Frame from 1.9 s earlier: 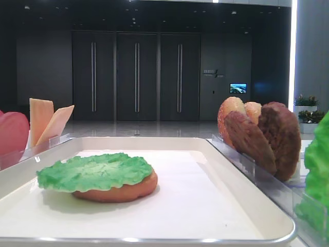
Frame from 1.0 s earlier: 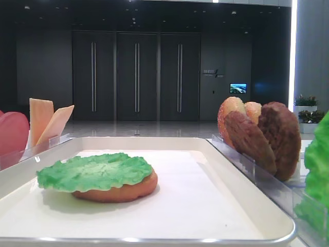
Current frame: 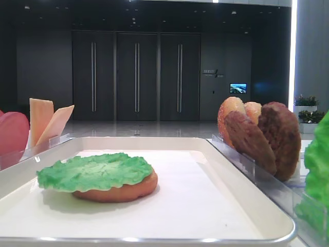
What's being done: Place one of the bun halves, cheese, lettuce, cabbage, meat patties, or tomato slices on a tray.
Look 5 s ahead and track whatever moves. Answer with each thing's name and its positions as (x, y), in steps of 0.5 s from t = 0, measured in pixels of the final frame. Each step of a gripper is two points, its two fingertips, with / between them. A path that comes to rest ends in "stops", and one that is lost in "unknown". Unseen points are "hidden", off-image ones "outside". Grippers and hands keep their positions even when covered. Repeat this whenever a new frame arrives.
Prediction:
black robot gripper: outside outside outside (34, 89)/(0, 91) (49, 108)/(11, 111) (44, 112)/(5, 114) (43, 109)/(3, 112) (37, 104)/(0, 107) (35, 101)/(1, 104) (34, 112)/(6, 114) (26, 123)/(6, 125)

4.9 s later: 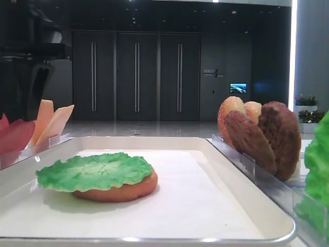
red tomato slice: (9, 144) (7, 140) (54, 120) (99, 101) (102, 112) (106, 123) (109, 133) (104, 140) (93, 154) (90, 161) (87, 165)
black robot gripper: (30, 120)/(7, 123) (9, 134)/(2, 133) (55, 110)/(42, 109) (98, 88)/(81, 87) (102, 98)/(84, 97) (105, 108)/(86, 108) (108, 118)/(89, 118) (108, 124)/(82, 132) (101, 131)/(51, 153) (74, 84)/(23, 96) (58, 57)/(6, 62)

